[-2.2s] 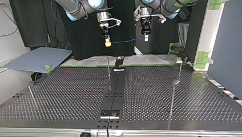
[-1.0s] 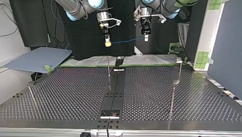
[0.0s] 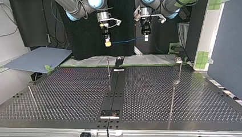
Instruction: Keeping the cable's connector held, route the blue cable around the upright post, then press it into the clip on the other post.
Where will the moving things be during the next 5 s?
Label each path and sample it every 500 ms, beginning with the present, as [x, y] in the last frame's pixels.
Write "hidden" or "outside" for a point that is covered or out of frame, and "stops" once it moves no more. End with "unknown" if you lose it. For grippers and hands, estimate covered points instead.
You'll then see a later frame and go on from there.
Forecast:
blue cable: [135, 39] [135, 39] [135, 39] [135, 39] [135, 39] [135, 39] [135, 39] [135, 39] [136, 38] [138, 42] [139, 45]
robot's left gripper: [146, 40] [146, 40] [146, 40] [146, 40] [146, 40] [146, 40] [146, 40] [146, 40] [146, 40] [149, 46] [154, 50]
robot's right gripper: [108, 44] [108, 44] [108, 44] [108, 44] [108, 44] [108, 44] [108, 44] [110, 41] [112, 37] stops

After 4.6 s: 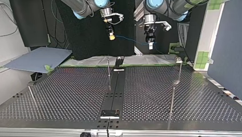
blue cable: [138, 43] [139, 46] [139, 54] [143, 60] [146, 66] [149, 74] [153, 85] [158, 96] [159, 97] [156, 94] [153, 92]
robot's left gripper: [150, 47] [155, 50] [162, 55] [167, 66] [176, 70] [186, 79] [213, 93] [212, 106] [207, 106] [193, 97] [184, 95]
robot's right gripper: [112, 37] [111, 38] [110, 50] [110, 56] [106, 64] [109, 74] [108, 83] [108, 89] [112, 93] [114, 91] [116, 89]

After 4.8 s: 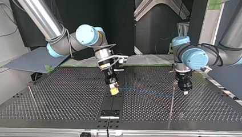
blue cable: [153, 92] [152, 92] [151, 92] [150, 92] [150, 92] [151, 94] [150, 90] [150, 86] [149, 85] [148, 83] [148, 82]
robot's left gripper: [186, 93] [186, 99] [183, 102] [176, 99] [175, 97] [176, 101] [175, 97] stops
robot's right gripper: [115, 90] [117, 87] [117, 84] [117, 81] [118, 78] [118, 77] [118, 73] [119, 66] [120, 60] [117, 55] [113, 53]

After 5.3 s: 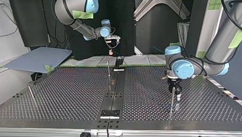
blue cable: [147, 81] [147, 81] [146, 80] [146, 80] [146, 80] [146, 78] stops
robot's left gripper: [175, 96] [175, 96] [175, 96] [176, 96] [177, 96] [175, 96] [170, 93] [173, 93] [176, 94] [179, 93] [180, 92]
robot's right gripper: [111, 52] [108, 51] [106, 51] [103, 54] [101, 49] [100, 47] [98, 40] stops

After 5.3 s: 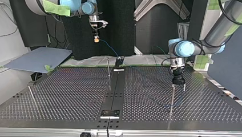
robot's left gripper: [179, 89] [176, 83] [178, 81] [178, 79] [178, 76] [177, 75] [175, 71] [172, 68] [180, 64] [192, 70] [222, 80]

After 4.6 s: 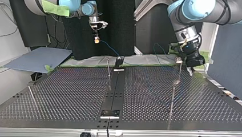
robot's left gripper: [198, 72] [224, 82] [214, 91] [190, 82] [178, 73] [178, 73] [181, 78] [181, 78] [181, 79] [181, 79] [171, 81]
robot's right gripper: [97, 41] [98, 40] [98, 41] [98, 41] [98, 41] [98, 42] [97, 44] [96, 47] stops

